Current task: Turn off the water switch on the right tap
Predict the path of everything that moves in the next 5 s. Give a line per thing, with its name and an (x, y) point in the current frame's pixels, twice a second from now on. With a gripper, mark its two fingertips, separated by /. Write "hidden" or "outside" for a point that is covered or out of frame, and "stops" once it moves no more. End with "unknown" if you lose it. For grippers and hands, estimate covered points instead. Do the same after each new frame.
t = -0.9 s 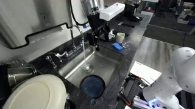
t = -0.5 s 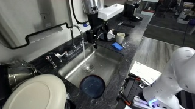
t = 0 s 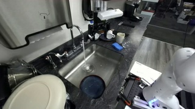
black two-finger robot gripper: (93, 40)/(105, 38) (92, 37)/(105, 36) (92, 35)/(103, 37) (93, 34)/(102, 38) (94, 33)/(101, 39) (94, 36)/(100, 40) (94, 38)/(98, 41) (91, 39)/(95, 41) (89, 39)/(91, 42) (87, 39)/(89, 41) (86, 38)/(87, 40)

